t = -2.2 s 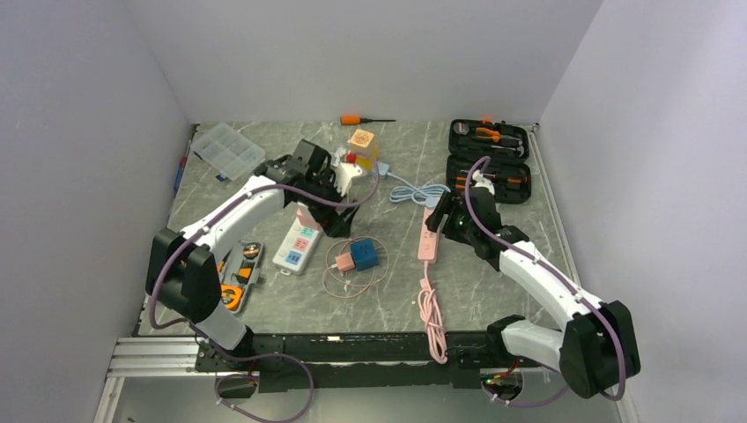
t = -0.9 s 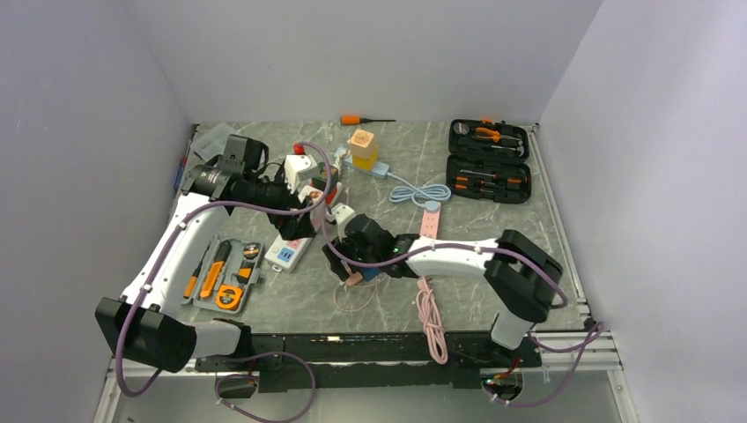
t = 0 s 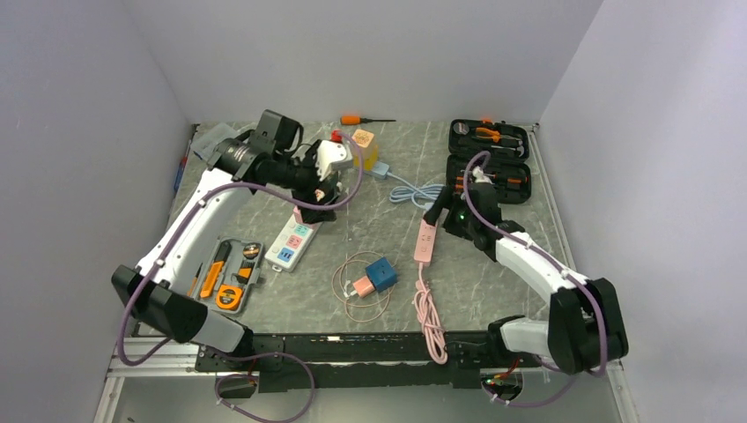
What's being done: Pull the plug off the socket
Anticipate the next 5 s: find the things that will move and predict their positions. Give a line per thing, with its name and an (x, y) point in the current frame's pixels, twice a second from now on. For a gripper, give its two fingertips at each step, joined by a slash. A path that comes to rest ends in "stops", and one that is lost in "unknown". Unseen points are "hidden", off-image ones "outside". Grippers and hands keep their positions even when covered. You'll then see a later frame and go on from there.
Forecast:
pink power strip: (427, 233) (424, 234) (420, 236) (422, 231) (427, 218) (430, 204) (434, 191) (433, 184) (430, 180) stops
light blue round plug: (432, 207) (429, 207) (427, 208) (427, 201) (425, 189) (419, 176) (413, 168) (408, 165) (407, 167) (404, 169) (401, 173)
robot's left gripper: (327, 186)/(336, 217) (336, 181)/(343, 213) (339, 184)/(346, 216) (363, 178)/(365, 212) (397, 157)/(395, 190) (404, 155)/(400, 188) (405, 153)/(401, 185) (408, 154)/(406, 184) (407, 164)/(404, 185) (405, 175)/(405, 178) (400, 180)/(400, 181)
robot's right gripper: (424, 216)/(449, 226) (413, 214)/(428, 230) (410, 216)/(415, 225) (415, 212)/(420, 216) (411, 191)/(417, 193) (409, 190)/(415, 187) (411, 174)/(416, 168) (411, 175)/(416, 168) (408, 175)/(412, 167) stops

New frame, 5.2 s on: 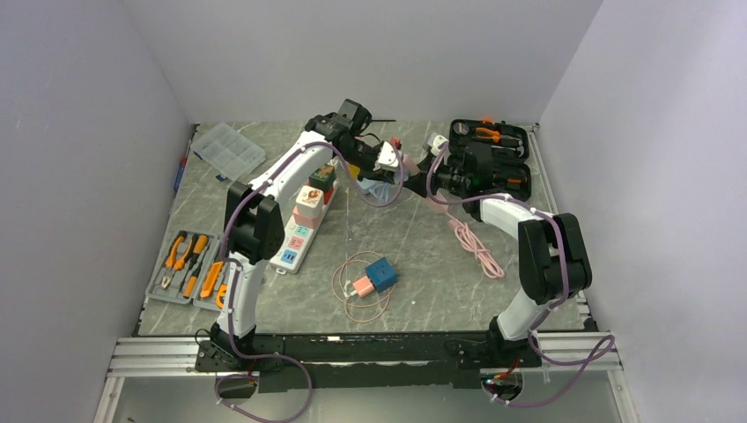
pink power strip: (425, 185) (423, 185) (422, 181) (432, 173) (457, 169) (442, 203) (438, 208) stops
light blue round plug: (399, 174) (397, 175) (388, 177) (381, 187) (384, 202) (399, 193) (409, 209) (412, 247) (406, 255) (403, 259) hidden
robot's left gripper: (397, 183)/(396, 184) (392, 183)/(392, 184) (388, 180)/(388, 181) (379, 209)/(378, 210) (382, 215)/(381, 215) (392, 199)/(392, 200) (398, 214)/(398, 214) (399, 226)/(397, 233) (393, 173)/(397, 202) (316, 184)/(331, 214) (292, 232)/(306, 261)
robot's right gripper: (401, 181)/(404, 173) (398, 181)/(402, 174) (396, 177)/(401, 170) (432, 153)/(440, 148) (445, 152)/(453, 149) (436, 197)/(448, 199) (434, 218)/(463, 226) (443, 212)/(473, 221) (428, 216)/(460, 219) (372, 262)/(403, 246) (367, 266)/(395, 248)

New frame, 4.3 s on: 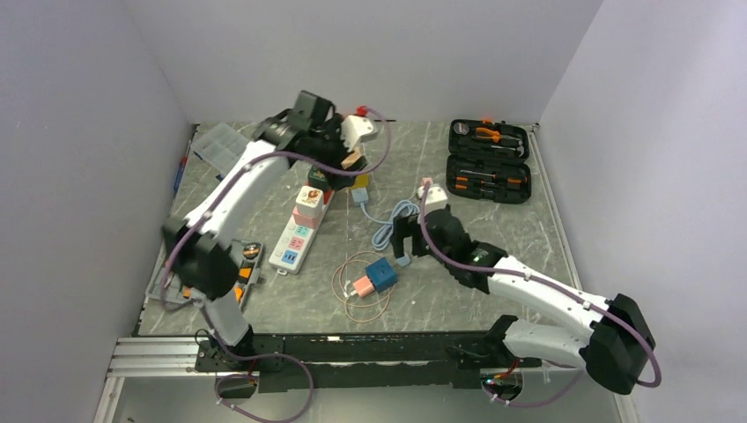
dark blue cube socket: (382, 275) (382, 274) (383, 274) (387, 276) (389, 278) (378, 281) (368, 284) (367, 286) (366, 285) (366, 282) (366, 278)
pink charger plug: (363, 286) (362, 279) (362, 274) (367, 282) (370, 289) (358, 286) (348, 281) (347, 280) (347, 278) (347, 273) (347, 270)
robot's left gripper: (340, 156)/(355, 185) (296, 232)/(310, 260) (291, 233)/(305, 263) (286, 235)/(299, 266) (274, 224)/(283, 260) (271, 225)/(280, 261) (270, 223)/(279, 260) (275, 227)/(284, 264) (290, 232)/(300, 268) (309, 240)/(312, 279) (326, 259)/(322, 298)
robot's right gripper: (391, 238)/(423, 229) (370, 273)/(398, 254) (370, 260)/(396, 245) (382, 274)/(410, 257) (406, 260)/(410, 258) (403, 281)/(406, 279) (375, 287)/(403, 270) (361, 279)/(383, 254) (358, 292)/(374, 263) (359, 294)/(369, 272) (361, 292)/(371, 274)

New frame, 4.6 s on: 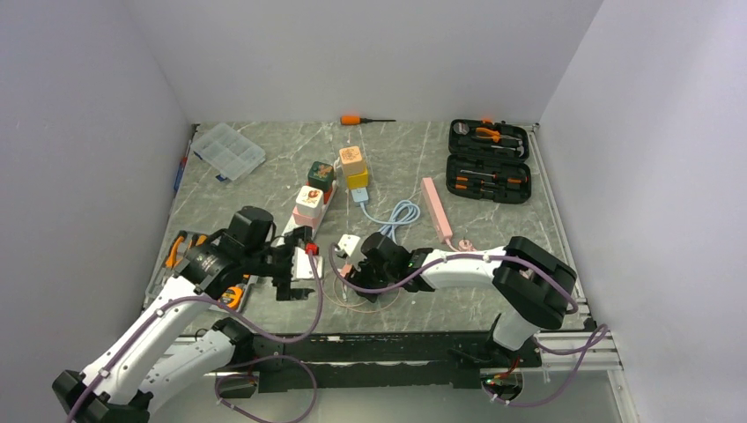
dark blue cube socket: (365, 282) (366, 276) (366, 271) (366, 266) (369, 268) (371, 270) (398, 272) (427, 275) (437, 275) stops
pink charger plug: (347, 272) (347, 269) (348, 267) (349, 264) (349, 260) (349, 256) (340, 255) (331, 255) stops
robot's left gripper: (317, 249)/(315, 289) (328, 256)/(325, 294) (350, 256)/(338, 290) (357, 247)/(346, 275) (356, 257)/(352, 265) (359, 257)/(355, 264) (338, 257)/(334, 264) stops
robot's right gripper: (358, 292)/(368, 273) (359, 282)/(369, 264) (355, 280)/(363, 263) (354, 280)/(361, 262) (356, 282)/(362, 265) (361, 282)/(368, 264) (383, 286)/(394, 270) (422, 277)/(443, 274) (423, 267)/(455, 269) (406, 254)/(420, 250) (372, 281)/(382, 274)

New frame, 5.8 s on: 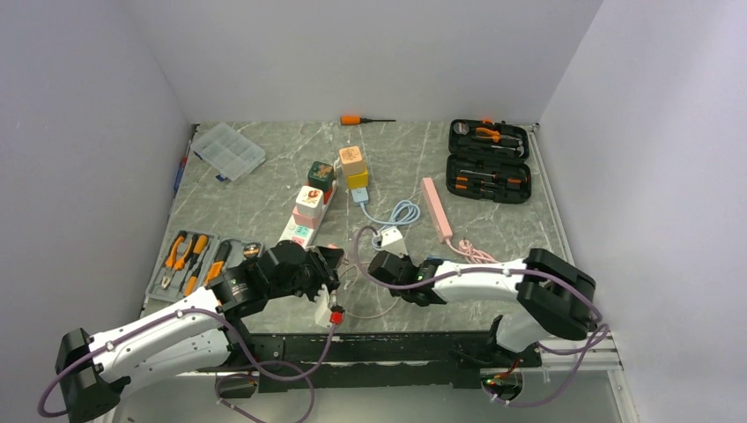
pink charger plug: (333, 251) (361, 226) hidden hidden hidden hidden (460, 265) stops
thin pink looped cable: (366, 289) (383, 285) (382, 289) stops
robot's left gripper: (342, 254)/(338, 261) (386, 228)/(382, 237) (435, 263)/(429, 271) (460, 267)/(454, 274) (484, 258)/(465, 282) (449, 257)/(429, 286) (339, 177)/(336, 218) (293, 161)/(310, 188) (304, 155)/(323, 177) (304, 156)/(323, 178) (304, 166)/(323, 188)
robot's right gripper: (396, 276)/(397, 276) (445, 231)/(446, 231) (471, 227)/(482, 231) (480, 208)/(514, 226) (499, 216)/(535, 235) (484, 205)/(520, 221) (440, 203)/(476, 209) (386, 172)/(413, 171) (361, 195)/(378, 192) (358, 217)/(368, 214) (384, 226)/(387, 225)

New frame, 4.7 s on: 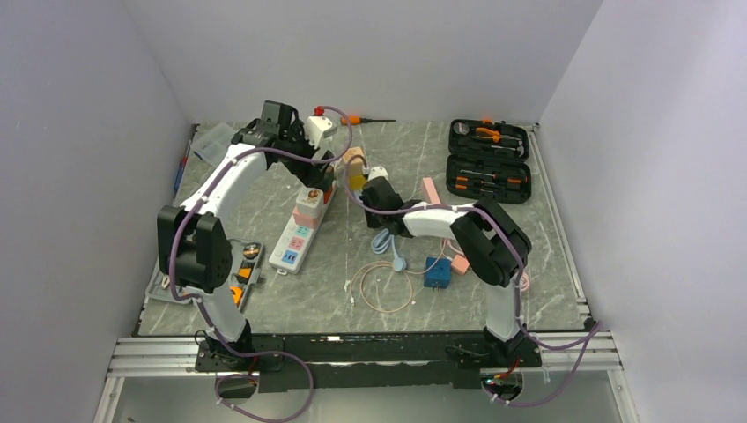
light blue round plug: (398, 264) (394, 274) (392, 280) stops
light blue power strip with yellow and beige cube adapters: (357, 174) (366, 180) (371, 183) (371, 183) (371, 183) (372, 184) (372, 184) (372, 183) (367, 188) (367, 196) (368, 202)
thin pink looped cable: (383, 287) (381, 298) (379, 304) (379, 304) (379, 304) (379, 305) stops
robot's left gripper: (304, 159)/(324, 180) (304, 166)/(323, 188) (304, 159)/(323, 183) (312, 145)/(331, 169) (335, 136)/(352, 157) (346, 160)/(360, 177) (349, 165)/(360, 182) (359, 173)/(361, 178) (354, 176)/(355, 177) (354, 172)/(355, 173) (355, 178)/(355, 179)
robot's right gripper: (368, 218)/(371, 217) (384, 232)/(413, 226) (369, 203)/(397, 197) (362, 211)/(389, 202) (368, 207)/(384, 202) (371, 208)/(385, 203) (371, 208)/(385, 203) (373, 205)/(387, 200) (357, 207)/(380, 194) (385, 176)/(405, 166) (384, 176)/(393, 170)

